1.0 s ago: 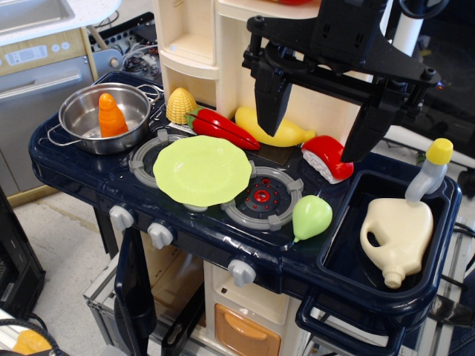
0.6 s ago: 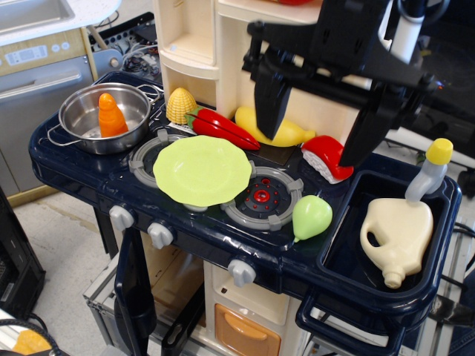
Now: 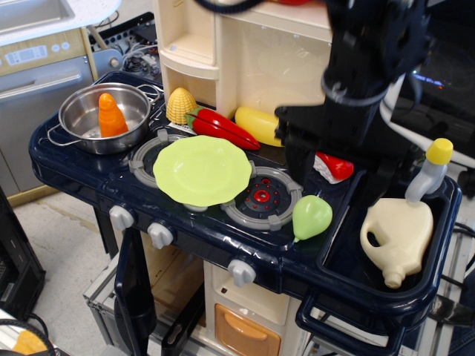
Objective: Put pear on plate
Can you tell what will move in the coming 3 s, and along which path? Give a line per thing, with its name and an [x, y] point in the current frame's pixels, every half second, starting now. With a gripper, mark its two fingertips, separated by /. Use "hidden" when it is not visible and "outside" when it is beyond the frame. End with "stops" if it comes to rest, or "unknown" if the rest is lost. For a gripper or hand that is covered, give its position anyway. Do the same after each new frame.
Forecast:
green toy pear: [312, 217] [313, 218] [318, 220] [304, 213] [250, 157] [206, 149] [222, 155]
black robot gripper: [298, 184]/[364, 207] [297, 199]/[358, 221] [292, 216]/[347, 237] [282, 210]/[327, 229] [232, 150]/[269, 177] [193, 146]/[226, 166] [193, 151]/[235, 176]

